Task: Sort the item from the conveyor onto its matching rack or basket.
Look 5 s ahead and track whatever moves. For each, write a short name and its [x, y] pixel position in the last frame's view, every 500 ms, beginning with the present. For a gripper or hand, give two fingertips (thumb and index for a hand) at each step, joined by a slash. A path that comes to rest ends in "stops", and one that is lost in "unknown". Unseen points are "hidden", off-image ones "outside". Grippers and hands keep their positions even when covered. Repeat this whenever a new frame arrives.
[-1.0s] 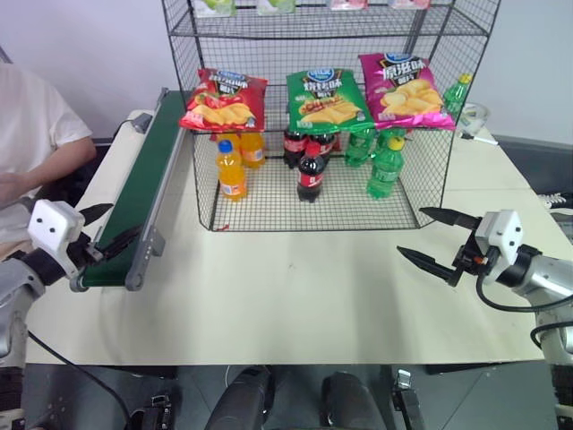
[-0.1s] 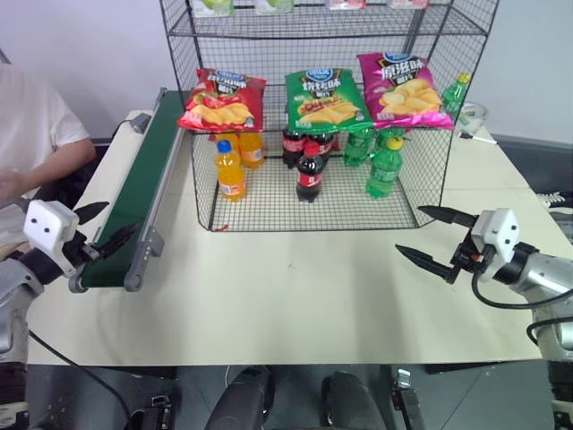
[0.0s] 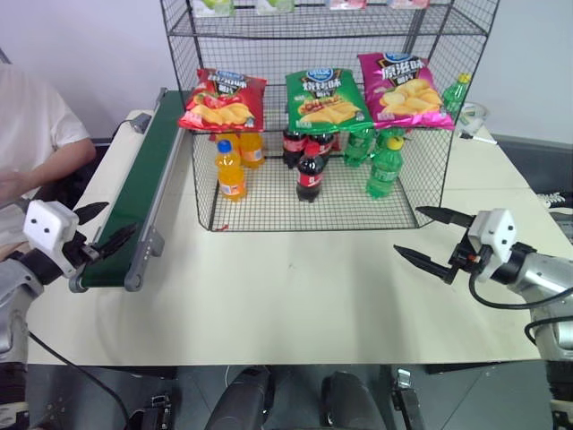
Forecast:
red chip bag: [225, 100] [225, 100] [225, 97] [208, 83] [131, 83] [151, 99] [159, 117] [151, 134] [144, 151] [133, 173] [123, 199]
left gripper: [109, 202]/[139, 223] [109, 200]/[139, 221] [112, 202]/[142, 222] [115, 207]/[144, 226] [119, 211]/[150, 229] [121, 213]/[151, 233] [119, 223]/[149, 242] [108, 244]/[139, 267] [97, 264]/[128, 291] [63, 279]/[92, 305] [62, 268]/[89, 290]
right gripper: [415, 209]/[393, 245] [413, 209]/[390, 246] [411, 207]/[389, 245] [407, 209]/[386, 246] [390, 213]/[372, 250] [387, 211]/[369, 249] [380, 213]/[364, 251] [357, 224]/[347, 265] [335, 236]/[329, 279] [334, 232]/[329, 274] [329, 236]/[325, 279]
hand on the right: outside [27, 115]/[38, 130] [139, 89]/[161, 107] [172, 72]/[175, 77] [96, 49]/[103, 48] [91, 79]/[100, 76] [15, 98]/[24, 93] outside outside outside outside
hand on the left: [2, 178]/[1, 197] [2, 184]/[1, 200] [3, 192]/[10, 205] [3, 191]/[15, 206] [3, 192]/[15, 210] [3, 191]/[16, 209] [3, 189]/[17, 206] [2, 182]/[10, 202] [2, 176]/[3, 198] stops

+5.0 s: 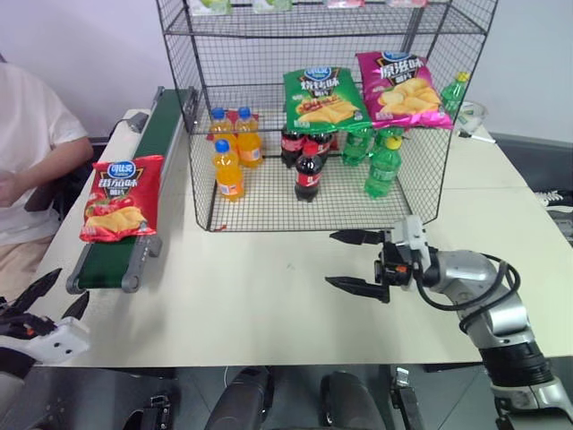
red chip bag: [123, 199] [109, 229] [95, 257] [92, 260] [100, 192] [202, 102] [214, 99] [227, 96] [230, 97] [232, 97] [227, 99]
left gripper: [62, 268]/[89, 290] [72, 268]/[99, 292] [80, 268]/[103, 291] [93, 271]/[97, 282] [97, 190]/[101, 206] [195, 94]/[200, 110] [215, 93]/[220, 104] [235, 92]/[240, 99] [239, 91]/[243, 98] [232, 88]/[250, 99] [224, 88]/[247, 121]
right gripper: [329, 236]/[325, 279] [330, 234]/[324, 276] [331, 232]/[324, 274] [332, 229]/[325, 271] [358, 176]/[329, 214] [367, 158]/[329, 187] [368, 157]/[328, 186] [368, 156]/[328, 185] [364, 158]/[324, 186] stops

